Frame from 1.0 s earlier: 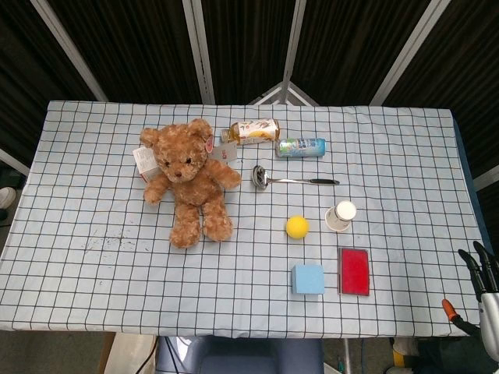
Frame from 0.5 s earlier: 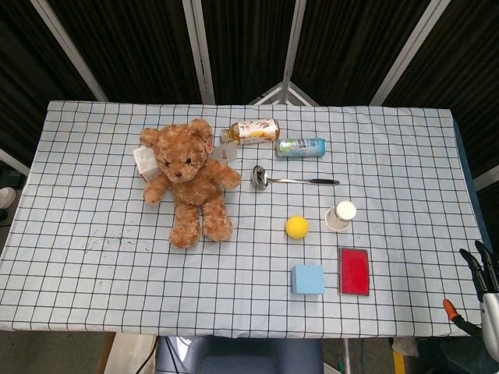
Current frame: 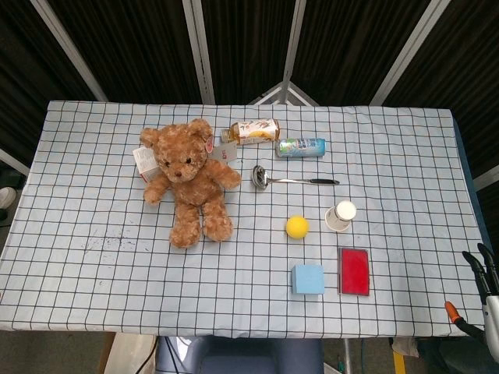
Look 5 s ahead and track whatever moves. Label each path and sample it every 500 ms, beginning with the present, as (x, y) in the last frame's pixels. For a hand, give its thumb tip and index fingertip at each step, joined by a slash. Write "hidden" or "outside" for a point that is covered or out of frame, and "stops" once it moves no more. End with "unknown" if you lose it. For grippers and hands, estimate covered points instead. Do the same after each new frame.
left robot hand: outside (50, 269)/(34, 235) (97, 233)/(83, 203) (126, 216)/(113, 191) (148, 211)/(139, 189) (163, 204)/(153, 184) (170, 200)/(158, 181) (164, 196)/(155, 183) (160, 197)/(152, 186) (164, 193)/(156, 181) (155, 195)/(147, 184)

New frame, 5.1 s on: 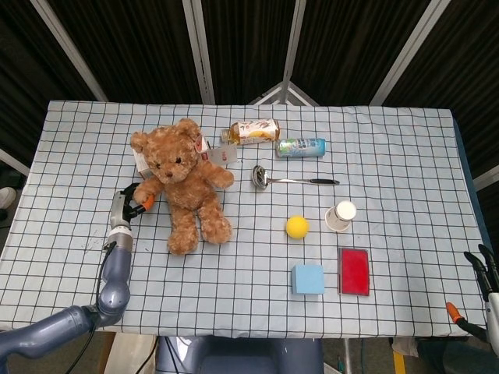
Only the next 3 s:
left robot hand: (152, 196)/(144, 185) (158, 192)/(150, 180) (156, 193)/(148, 182) (152, 192)/(144, 180) (149, 192)/(141, 180) (149, 192)/(137, 172) (145, 192)/(127, 166)

